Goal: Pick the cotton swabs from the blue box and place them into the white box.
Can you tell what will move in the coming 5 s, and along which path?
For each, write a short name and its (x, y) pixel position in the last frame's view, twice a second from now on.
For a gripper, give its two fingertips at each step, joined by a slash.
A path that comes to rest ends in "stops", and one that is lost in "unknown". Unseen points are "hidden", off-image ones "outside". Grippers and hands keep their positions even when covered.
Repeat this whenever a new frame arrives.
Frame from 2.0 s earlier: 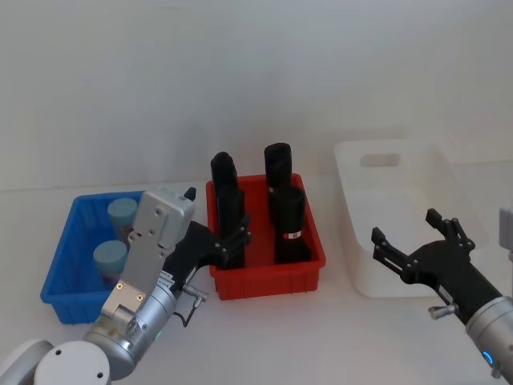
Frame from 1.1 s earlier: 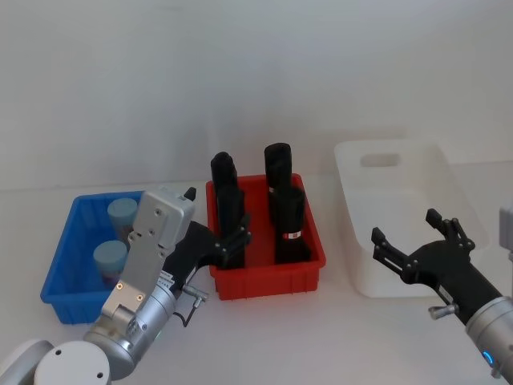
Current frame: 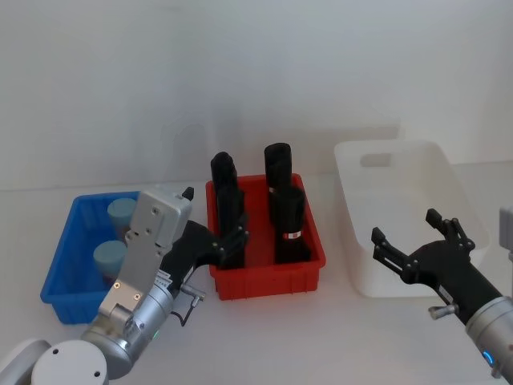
cotton swab jar with light blue lid: (113, 265) (113, 265) hidden (113, 265) (113, 265) (113, 265) (112, 264) (113, 256) (129, 236) (159, 209) (199, 197)
robot's left gripper: (190, 195)/(242, 219) (164, 200)/(215, 220) (125, 214)/(175, 228) (97, 226)/(144, 238) (86, 236)/(131, 247) (85, 242)/(128, 253) (91, 248)/(126, 255) (97, 243)/(125, 249) (108, 215)/(137, 224) (145, 185)/(174, 198) (187, 171)/(214, 187)

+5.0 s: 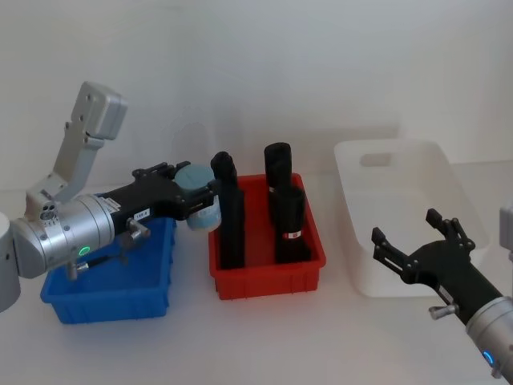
cotton swab jar with light blue lid: (199, 197) (224, 192) (229, 192) (235, 191) stops
robot's left gripper: (187, 171)/(214, 187) (214, 163)/(240, 181) (223, 161)/(248, 180) stops
robot's right gripper: (375, 233)/(427, 214) (375, 233)/(427, 214) (368, 236)/(418, 214) (338, 242)/(385, 211) (305, 239)/(346, 195) (286, 233)/(322, 186) (267, 233)/(299, 186) (252, 232)/(282, 185) (239, 234)/(268, 188) (230, 232)/(258, 187) (225, 226)/(253, 183)

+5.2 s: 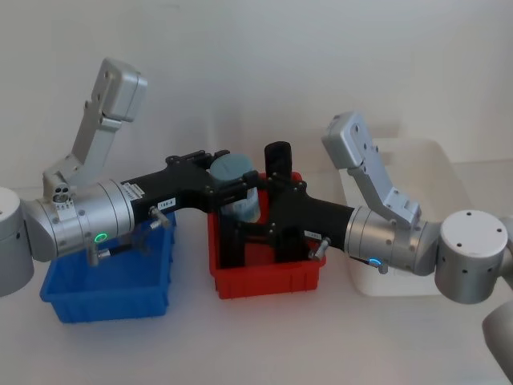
cotton swab jar with light blue lid: (236, 191) (236, 189) (237, 185) (255, 180) (273, 176) (298, 168) (351, 156) (399, 151) (407, 169) (410, 241) (412, 258)
robot's right gripper: (224, 221)/(251, 182) (226, 211)/(245, 185) (227, 208)/(246, 182) (227, 208)/(245, 182) (238, 205)/(258, 179) (283, 191)/(305, 168) (334, 174)/(359, 155) (380, 168)/(408, 155) (391, 187)/(419, 176) (382, 200)/(421, 185) (381, 194)/(424, 178)

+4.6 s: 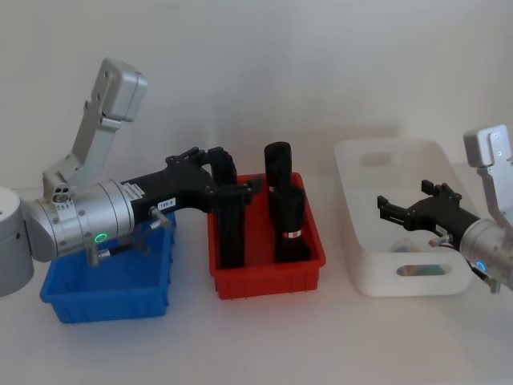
robot's left gripper: (220, 156)/(257, 184) (220, 156)/(257, 184) (219, 158)/(257, 186) (213, 169)/(254, 197) (204, 180)/(251, 208) (196, 190)/(246, 216) (192, 195)/(244, 219) stops
robot's right gripper: (380, 201)/(422, 185) (382, 193)/(424, 176) (382, 193)/(425, 175) (377, 206)/(423, 188) (375, 220)/(423, 201) (376, 230)/(427, 212) (376, 232)/(428, 214) (375, 232)/(427, 214) (375, 233)/(427, 214) (364, 236)/(414, 215) (337, 238)/(380, 215)

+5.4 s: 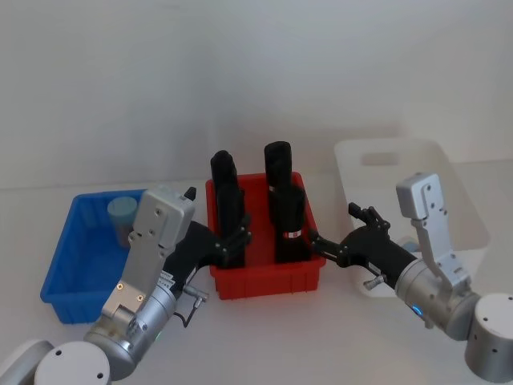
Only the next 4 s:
black roll with red label: (290, 225) (290, 225) (290, 225) (289, 225) (292, 205) (309, 175) (345, 160) (387, 156) (403, 228)
robot's right gripper: (309, 231)/(349, 207) (285, 226)/(321, 201) (271, 221)/(304, 198) (273, 212)/(290, 200) (278, 190)/(292, 181) (296, 155)/(311, 145) (333, 134)/(350, 126) (376, 135)/(394, 128) (379, 147)/(416, 135)

